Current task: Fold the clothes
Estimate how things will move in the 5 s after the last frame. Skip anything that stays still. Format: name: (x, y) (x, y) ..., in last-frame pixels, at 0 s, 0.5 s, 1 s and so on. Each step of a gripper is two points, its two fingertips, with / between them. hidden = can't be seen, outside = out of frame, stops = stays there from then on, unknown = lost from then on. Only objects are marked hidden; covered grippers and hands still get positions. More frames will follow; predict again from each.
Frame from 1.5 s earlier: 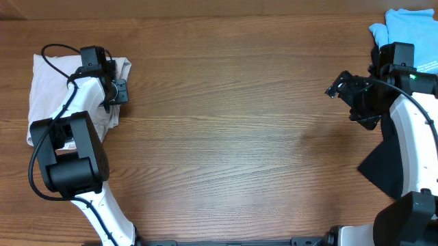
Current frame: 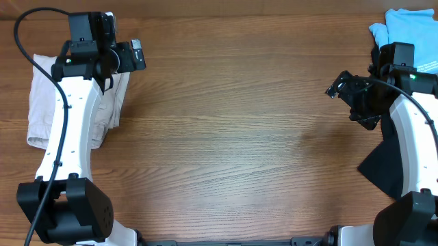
robot's right gripper: (326, 93)/(352, 115) (326, 93)/(352, 115) (327, 102)/(361, 115) (353, 190)/(387, 179) (333, 151)/(365, 145) (325, 136)/(360, 128) (313, 136)/(347, 131) (310, 138)/(344, 135) (306, 142)/(343, 136) stops

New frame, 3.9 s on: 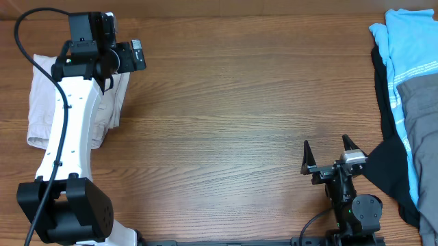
robot's left gripper: (106, 59)/(140, 53) (106, 59)/(140, 53) (106, 59)/(140, 53) (102, 55)/(138, 49) (53, 54)/(112, 53) (77, 135)/(126, 132) (114, 144)/(151, 142) (117, 138)/(153, 137) (116, 145)/(151, 142) (110, 145)/(148, 143) (110, 145)/(148, 144)

